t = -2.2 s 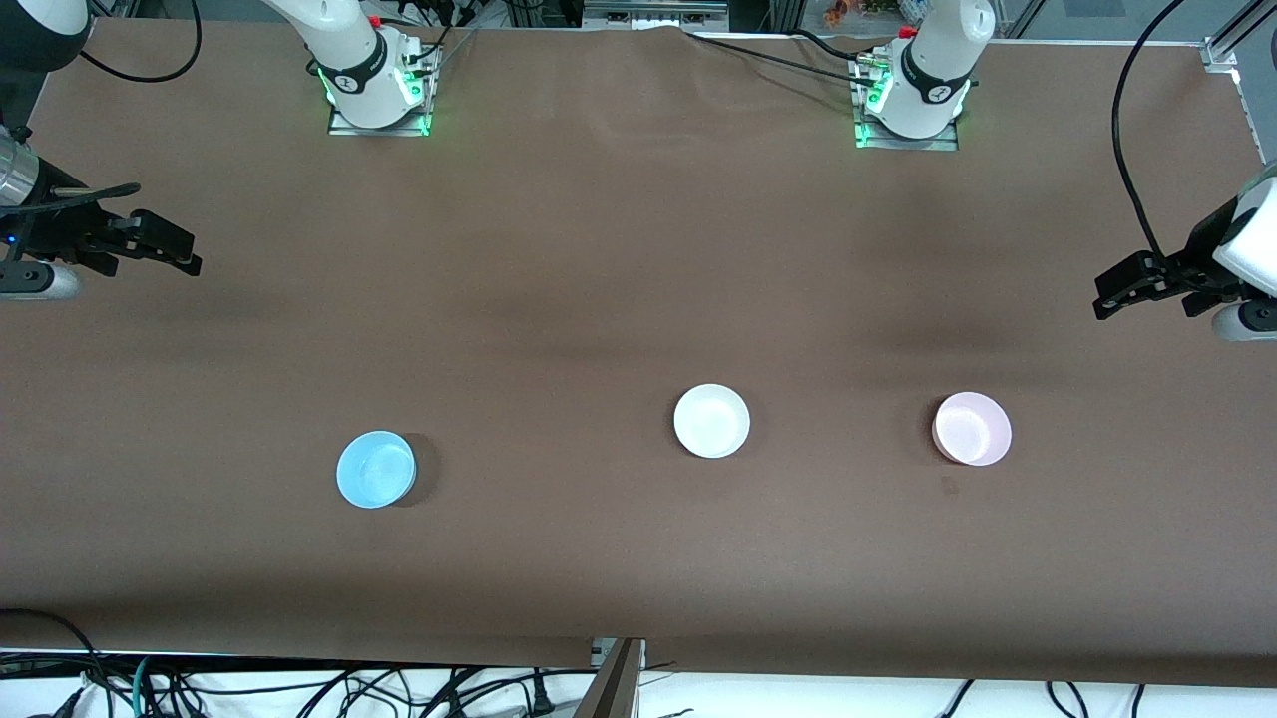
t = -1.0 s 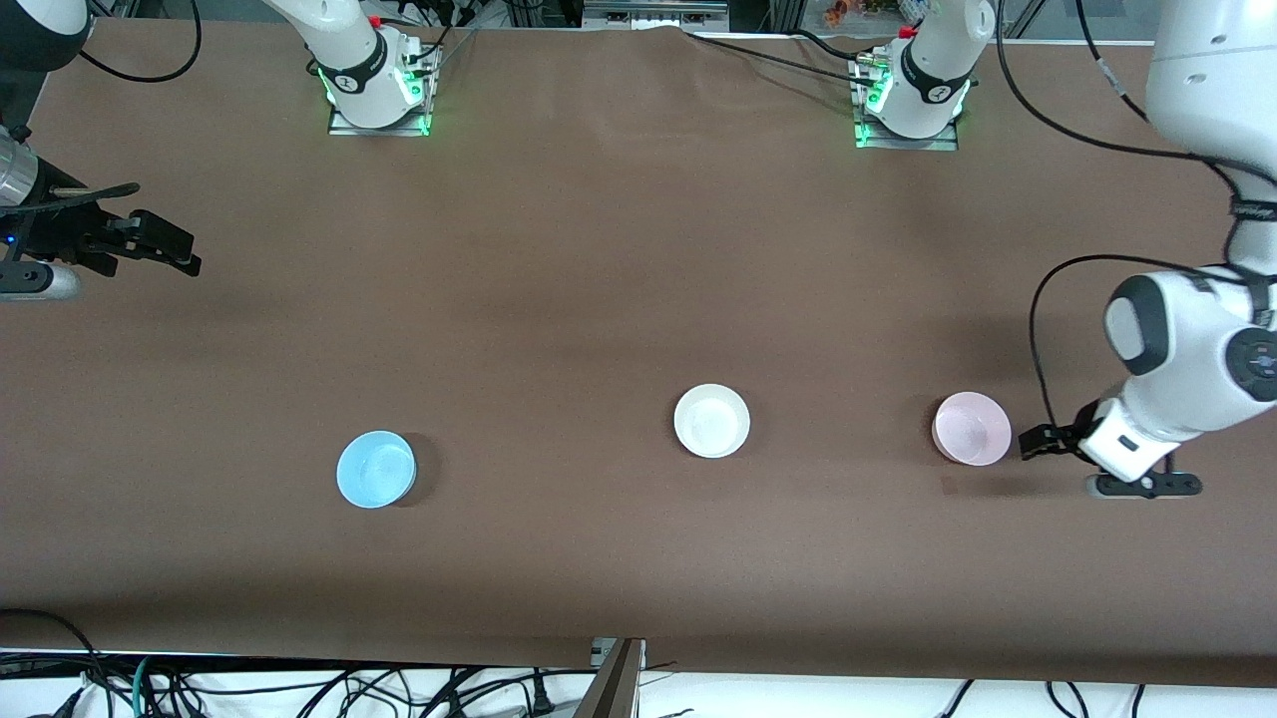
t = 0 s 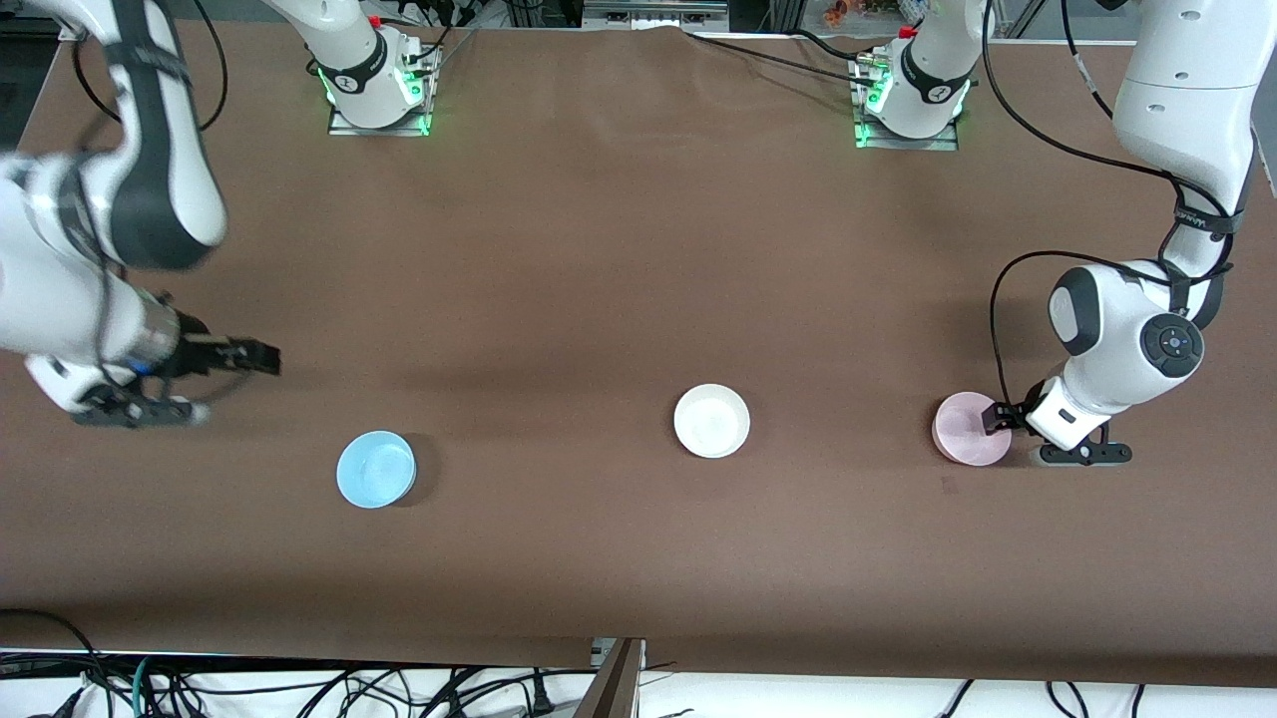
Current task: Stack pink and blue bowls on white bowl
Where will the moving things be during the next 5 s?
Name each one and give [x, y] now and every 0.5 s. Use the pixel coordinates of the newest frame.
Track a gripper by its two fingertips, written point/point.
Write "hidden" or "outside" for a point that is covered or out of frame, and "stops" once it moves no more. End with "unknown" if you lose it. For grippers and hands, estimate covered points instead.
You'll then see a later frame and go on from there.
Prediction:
pink bowl: [972, 429] [969, 423] [967, 418] [936, 423] [852, 439] [743, 408] [721, 411] [715, 414] stops
robot's left gripper: [988, 430]/[1028, 430] [994, 421]/[1022, 421] [997, 418]/[1001, 418] [983, 427]/[985, 427] [882, 431]/[884, 431] [765, 391]/[766, 390] [747, 394]/[748, 393] [739, 398]/[740, 397] [733, 398]/[734, 397] stops
robot's right gripper: [209, 370]/[274, 370] [294, 449]/[350, 447] [323, 467]/[365, 467] [338, 468]/[352, 468] [351, 473]/[353, 473] [353, 464]/[354, 464] [339, 454]/[341, 454] [342, 454]/[344, 454] stops

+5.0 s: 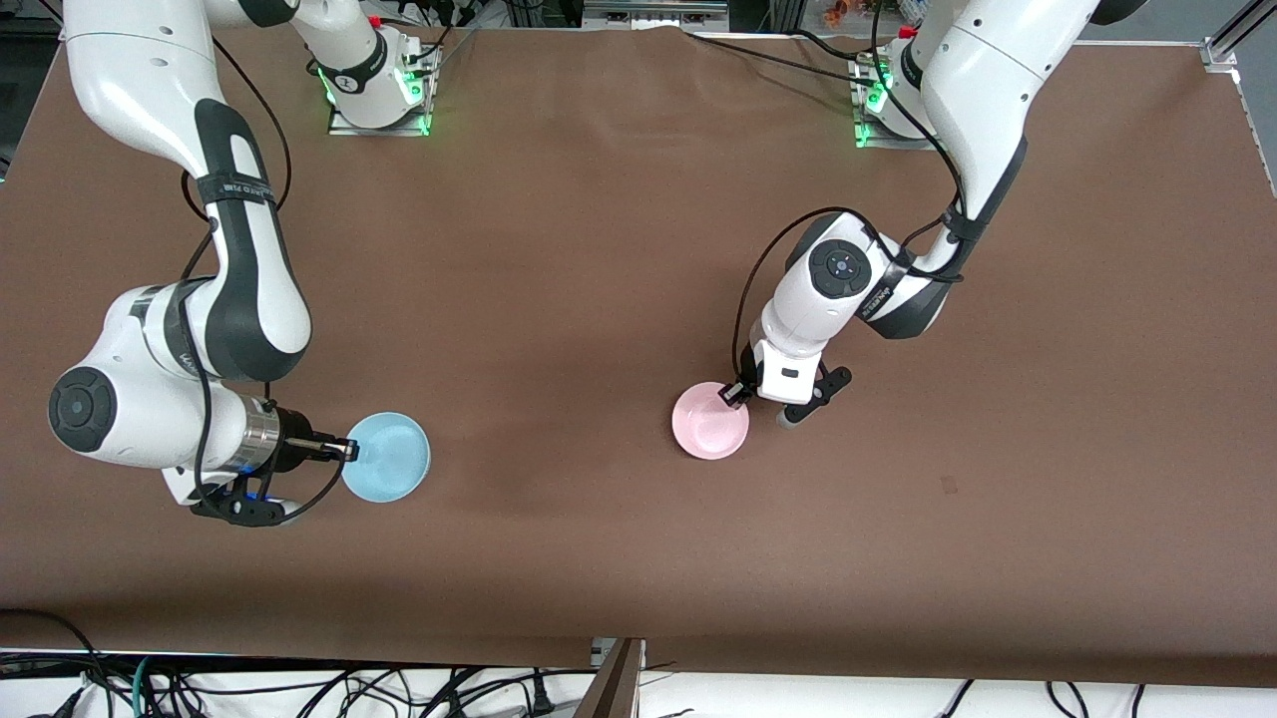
blue bowl: [385, 457] [392, 457] [456, 466] [533, 472] [535, 475] [621, 448] [709, 421] stops
robot's left gripper: [731, 405]/[739, 399] [729, 417]/[738, 410] [727, 415]/[735, 409] [724, 416]/[732, 409] [727, 431]/[735, 424] [771, 418]/[781, 409] [920, 400]/[936, 391] [999, 398]/[1030, 388] [998, 409]/[1043, 400] [1024, 398]/[1075, 394] [1031, 380]/[1090, 379]
robot's right gripper: [351, 453]/[352, 454] [357, 453]/[359, 453] [416, 456]/[418, 456] [507, 456]/[509, 457] [507, 459]/[508, 460] [615, 434]/[617, 435] [687, 407]/[688, 408] [682, 408]/[684, 409] [674, 414]/[676, 414] [670, 412]/[681, 417] [640, 416]/[686, 436]

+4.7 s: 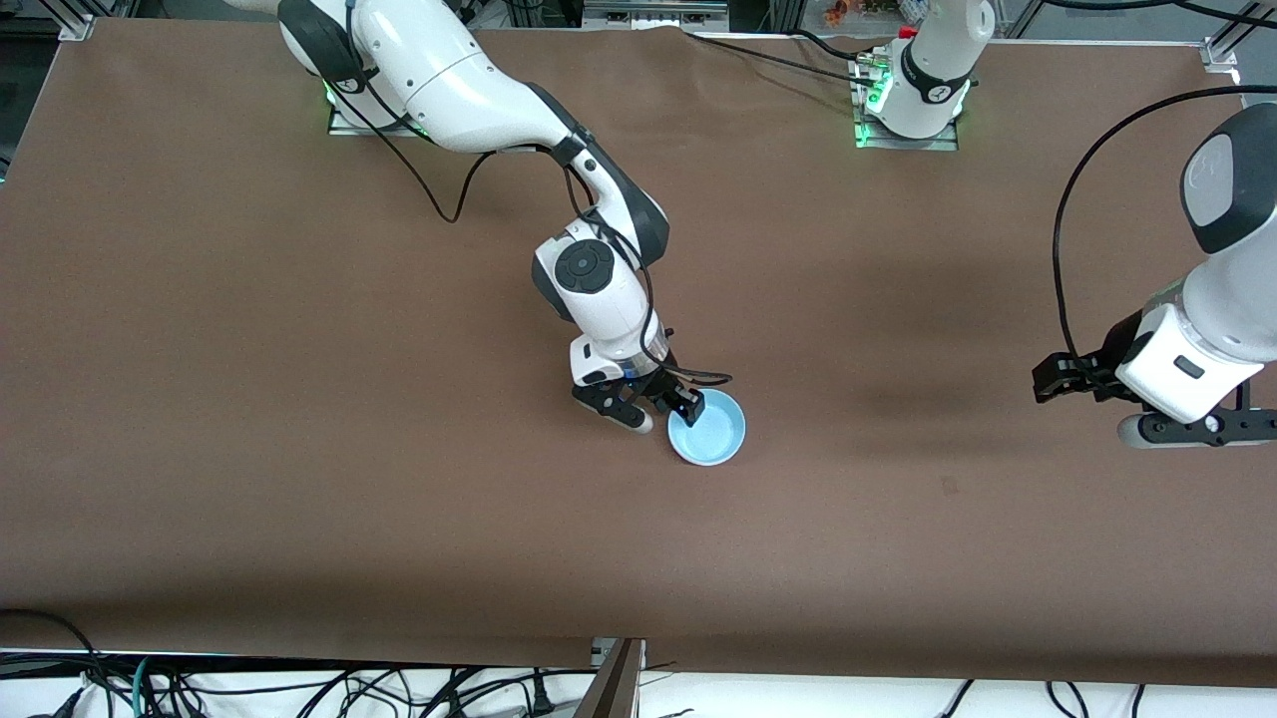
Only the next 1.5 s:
robot's left gripper: [1039, 394]/[1093, 392] [1026, 369]/[1088, 367] [1022, 368]/[1094, 366] [1027, 372]/[1102, 370]
robot's right gripper: [666, 411]/[691, 423] [581, 434]/[634, 454] [356, 422]/[417, 435] [191, 306]/[257, 310]

